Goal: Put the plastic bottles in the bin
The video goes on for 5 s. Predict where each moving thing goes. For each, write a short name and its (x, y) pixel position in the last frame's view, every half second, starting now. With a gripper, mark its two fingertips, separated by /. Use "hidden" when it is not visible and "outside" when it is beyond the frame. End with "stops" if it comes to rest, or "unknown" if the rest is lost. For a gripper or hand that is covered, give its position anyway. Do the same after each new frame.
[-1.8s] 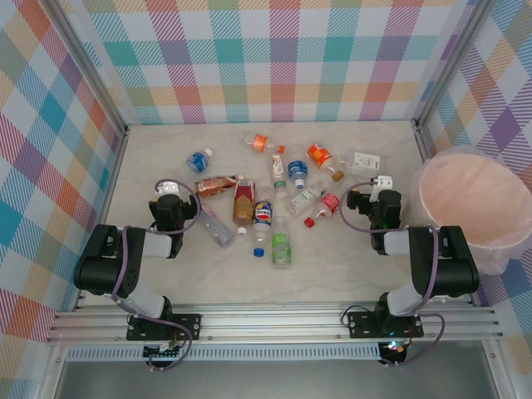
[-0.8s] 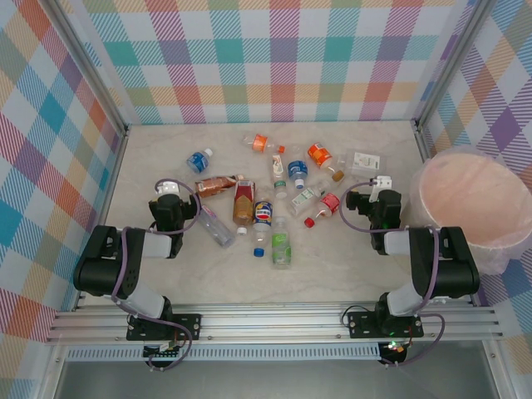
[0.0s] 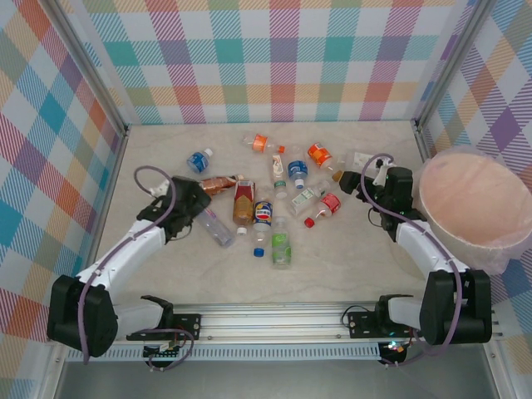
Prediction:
clear unlabelled bottle: (214, 225) (214, 225) (214, 227) (233, 198) (256, 175) (292, 177) (316, 174) (330, 166) (369, 146) (433, 132) (454, 157)
robot's left gripper: (177, 217)/(200, 197) (201, 248)/(225, 230) (211, 244)/(228, 233) (208, 236)/(222, 229) (259, 192)/(269, 190) (298, 195)/(305, 195) (301, 196)/(307, 196) (297, 194)/(310, 194) (248, 183)/(272, 179) (229, 192)/(254, 184) (229, 193)/(255, 185)
robot's right gripper: (345, 176)/(368, 184) (341, 178)/(362, 188) (336, 181)/(358, 190) (328, 178)/(350, 186) (316, 162)/(333, 169) (303, 153)/(314, 162) (305, 158)/(310, 162) (313, 155)/(322, 159) (362, 133)/(378, 135) (442, 103)/(465, 108) (457, 156)/(477, 163)

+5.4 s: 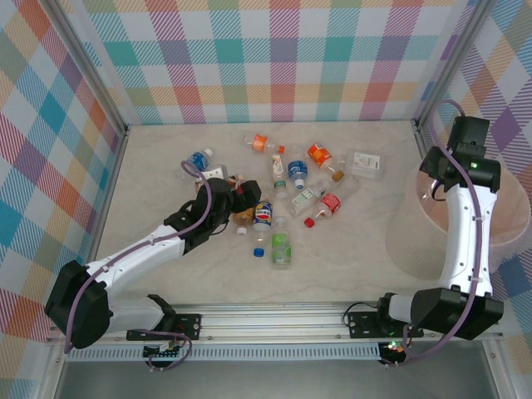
clear unlabelled bottle: (434, 174) (423, 188) (427, 217) hidden hidden hidden hidden hidden hidden (441, 244) (441, 244)
clear bottle with white and green label: (305, 199) (305, 199) (305, 199) (305, 199) (305, 199) (305, 199) (305, 199) (305, 199) (306, 199) (312, 195) (325, 181)
red-label bottle with red cap: (330, 204) (330, 204) (330, 204) (330, 204) (330, 204) (330, 204) (330, 204) (334, 204) (340, 205) (346, 205) (350, 206)
bin with pink liner: (467, 211) (456, 210) stops
robot's left gripper: (228, 194)/(254, 186) (222, 196)/(248, 187) (217, 201)/(243, 190) (214, 213)/(240, 200) (216, 216)/(241, 202) (219, 216)/(243, 201) (220, 220)/(244, 206) (218, 223)/(243, 209) stops
robot's right gripper: (433, 163)/(450, 170) (428, 157)/(448, 166) (428, 149)/(453, 162) (383, 140)/(408, 148) (328, 162)/(353, 167) (318, 184)/(345, 196) (302, 193)/(327, 204) (290, 188)/(313, 201) (294, 196)/(316, 209) (297, 197)/(316, 206) (308, 198)/(323, 204)

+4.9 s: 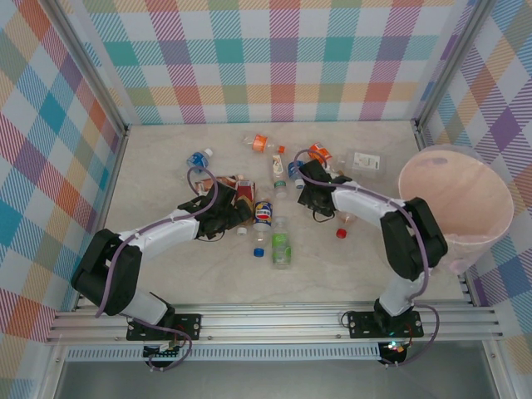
clear bottle with white and green label: (321, 185) (344, 167) (366, 149) (406, 141) (456, 158) (443, 208) (440, 213) (441, 222) (443, 229) hidden hidden
robot's left gripper: (219, 226)/(244, 213) (223, 223)/(248, 210) (228, 218)/(252, 204) (233, 203)/(255, 190) (233, 203)/(256, 191) (229, 203)/(253, 191) (222, 206)/(246, 193) (214, 211)/(239, 197) (202, 204)/(228, 190) (183, 188)/(211, 176) (163, 165)/(191, 166)
robot's right gripper: (307, 199)/(322, 205) (309, 182)/(325, 185) (326, 154)/(343, 154) (387, 146)/(404, 151) (434, 172)/(452, 183) (434, 205)/(452, 215) (428, 206)/(446, 217) (425, 196)/(449, 214) (426, 176)/(455, 201) (393, 151)/(411, 163) (350, 158)/(367, 159)

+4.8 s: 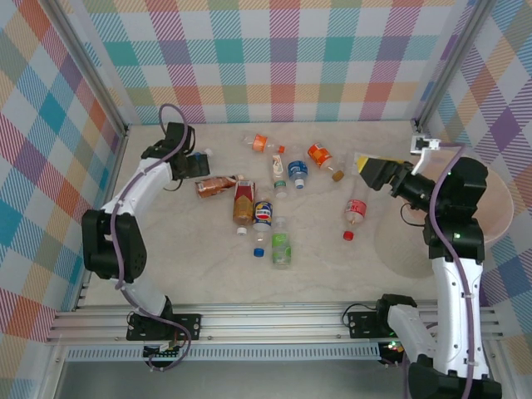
blue-label bottle with white cap: (194, 165) (194, 165) (194, 165) (198, 162) (218, 153) (254, 155) (298, 167) (312, 173) (314, 174) (328, 170) (351, 155)
robot's left gripper: (170, 172)/(199, 168) (172, 166)/(197, 170) (181, 171)/(198, 175) (179, 171)/(195, 174) (185, 157)/(201, 155) (246, 165)/(259, 164) (295, 176)/(303, 179) (309, 182)/(314, 186) (310, 183)/(315, 185) (305, 179)/(317, 183) (274, 171)/(295, 173)
robot's right gripper: (360, 159)/(377, 160) (347, 157)/(365, 159) (338, 161)/(356, 161) (338, 158)/(359, 159) (341, 155)/(363, 159) (336, 152)/(355, 156) (319, 156)/(335, 159) (306, 161)/(316, 160) (307, 161)/(315, 160) (318, 156)/(331, 157) (341, 144)/(360, 144)

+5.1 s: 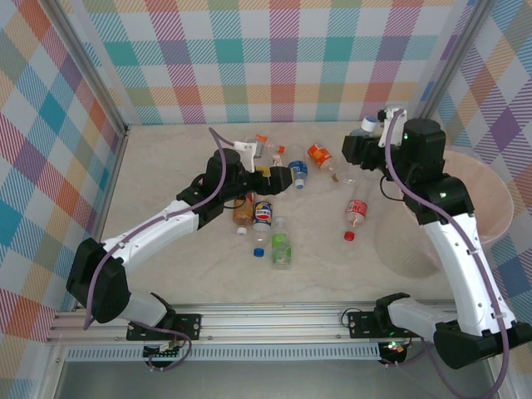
blue-label bottle with white cap: (356, 151) (412, 139) (451, 160) hidden hidden (441, 228) hidden hidden hidden hidden hidden
robot's left gripper: (268, 170)/(291, 172) (256, 175)/(282, 173) (260, 171)/(286, 169) (259, 176)/(286, 173) (260, 174)/(286, 170) (254, 173)/(280, 168) (235, 182)/(262, 173) (208, 201)/(236, 188) (186, 206)/(207, 185) (199, 203)/(205, 176) (200, 197)/(203, 178)
robot's right gripper: (347, 138)/(368, 137) (402, 118)/(429, 120) (451, 152)/(479, 158) (471, 185)/(498, 191) (473, 191)/(500, 197) (473, 188)/(510, 199) (425, 151)/(459, 167) (350, 144)/(376, 148) (318, 155)/(344, 156) (319, 160)/(347, 159) (320, 162)/(349, 161)

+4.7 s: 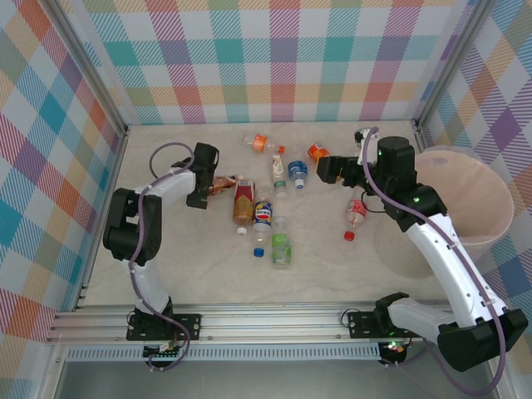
brown-label bottle: (217, 185) (218, 173) (218, 160) (232, 156) (266, 164) (289, 171) (297, 175) (313, 173) (351, 163) (406, 157) (423, 179)
robot's left gripper: (199, 200)/(204, 174) (199, 192)/(201, 177) (188, 170)/(193, 157) (215, 148)/(226, 139) (264, 145)/(275, 144) (287, 151)/(297, 153) (290, 151)/(302, 152) (286, 147)/(305, 147) (260, 147)/(283, 146) (250, 158)/(276, 155) (247, 161)/(273, 157)
robot's right gripper: (320, 161)/(348, 160) (321, 162)/(349, 161) (321, 168)/(349, 166) (313, 168)/(338, 164) (292, 182)/(312, 176) (282, 176)/(300, 171) (282, 172)/(293, 170) (293, 173)/(305, 171) (335, 155)/(351, 153) (401, 146)/(421, 150) (432, 167)/(454, 173)

